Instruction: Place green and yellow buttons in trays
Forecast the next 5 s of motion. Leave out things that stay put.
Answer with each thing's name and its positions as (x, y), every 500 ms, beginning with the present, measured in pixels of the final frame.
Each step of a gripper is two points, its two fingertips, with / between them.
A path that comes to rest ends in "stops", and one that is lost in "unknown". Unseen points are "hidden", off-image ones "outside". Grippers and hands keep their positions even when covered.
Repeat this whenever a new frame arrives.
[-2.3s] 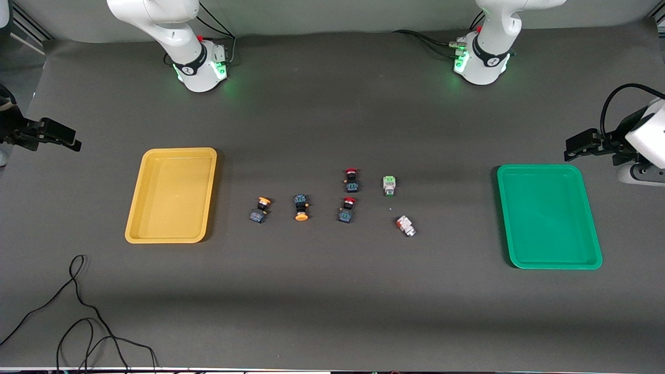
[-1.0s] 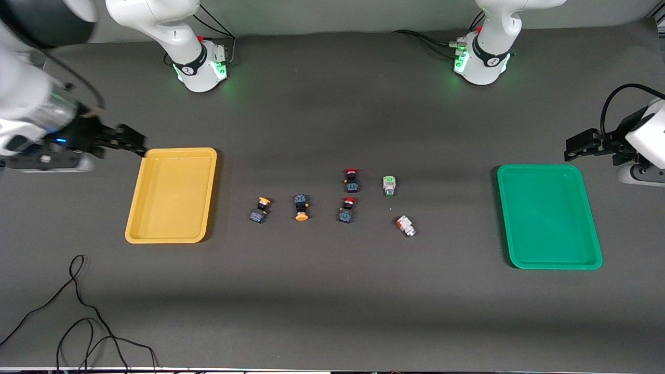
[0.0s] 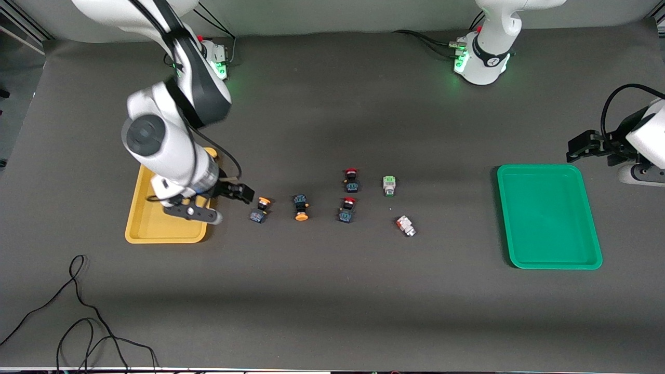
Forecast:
yellow button with black body: (261, 210) (261, 210) (261, 210) (259, 208) (239, 200) (185, 195) (130, 189) (138, 195) (148, 201) hidden (150, 203)
white button with orange tab: (405, 225) (405, 225) (405, 225) (405, 225) (405, 225) (405, 225) (405, 225) (401, 228) (445, 220) (534, 204) (561, 209)
robot's left gripper: (569, 159)/(607, 162) (568, 158)/(612, 161) (567, 158)/(612, 161) (494, 197)/(534, 195) (441, 231)/(472, 224) (416, 242)/(440, 230) (394, 239)/(415, 226) (396, 234)/(404, 229) (427, 230)/(437, 226) (533, 208)/(545, 207) (562, 213)/(573, 213)
robot's right gripper: (217, 196)/(248, 201) (236, 216)/(262, 221) (239, 217)/(264, 222) (251, 218)/(262, 220) (231, 205)/(244, 207) (144, 192)/(159, 191) (106, 201)/(120, 198) (139, 206)/(151, 204) (123, 213)/(149, 207) (138, 221)/(170, 216) (248, 206)/(280, 205)

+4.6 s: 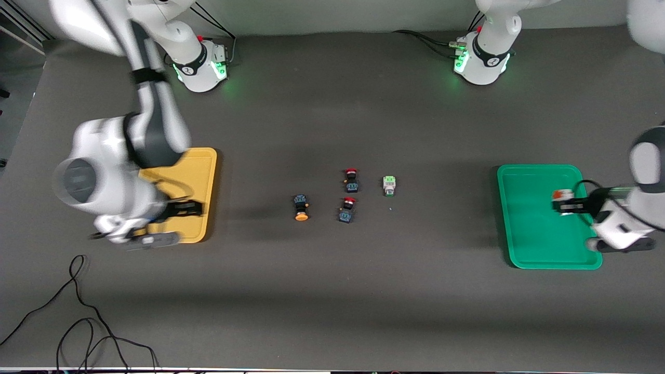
yellow button with black body: (301, 207) (301, 207) (301, 207) (301, 207) (299, 205) (264, 193) (192, 192) (184, 196) stops
white button with orange tab: (562, 198) (559, 212) (541, 215) stops
white button with green top: (390, 185) (390, 185) (390, 185) (390, 185) (390, 185) hidden hidden hidden (418, 184) (528, 187) (558, 205)
robot's left gripper: (556, 205)/(568, 205) (552, 216)/(563, 216) (537, 215)/(561, 214) (497, 194)/(529, 189) (416, 192)/(446, 184) (376, 195)/(401, 187) (378, 188)/(401, 181) (385, 188)/(396, 184) (420, 181)/(433, 175) (521, 188)/(538, 185) (561, 205)/(576, 204)
robot's right gripper: (168, 217)/(201, 214) (263, 211)/(294, 209) (287, 223)/(314, 222) (291, 223)/(311, 222) (296, 219)/(308, 219) (267, 206)/(280, 205) (172, 207)/(185, 206) (173, 207)/(185, 205) (171, 213)/(190, 209) (136, 213)/(166, 207) (98, 193)/(136, 187)

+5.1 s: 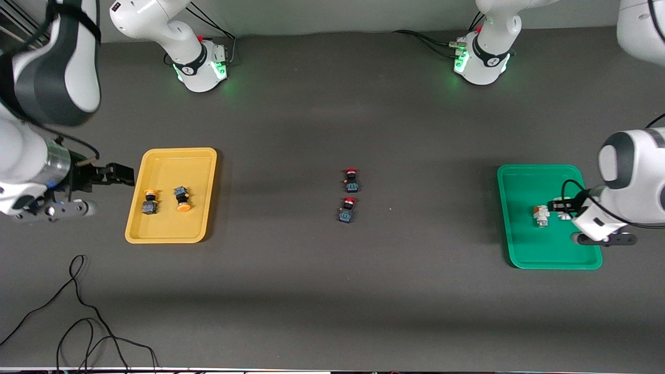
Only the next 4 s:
white button with green top: (562, 209) (537, 212) (524, 216) stops
robot's left gripper: (554, 207)/(569, 207) (531, 212)/(544, 211) (522, 214)/(537, 212) (524, 212)/(554, 209) (594, 174)/(637, 167) (624, 154)/outside (614, 152)/(662, 145) (609, 152)/(656, 146) (589, 141)/(635, 136)
robot's right gripper: (93, 188)/(132, 183) (65, 159)/(106, 156) (35, 146)/(75, 147) (41, 145)/(80, 146) stops

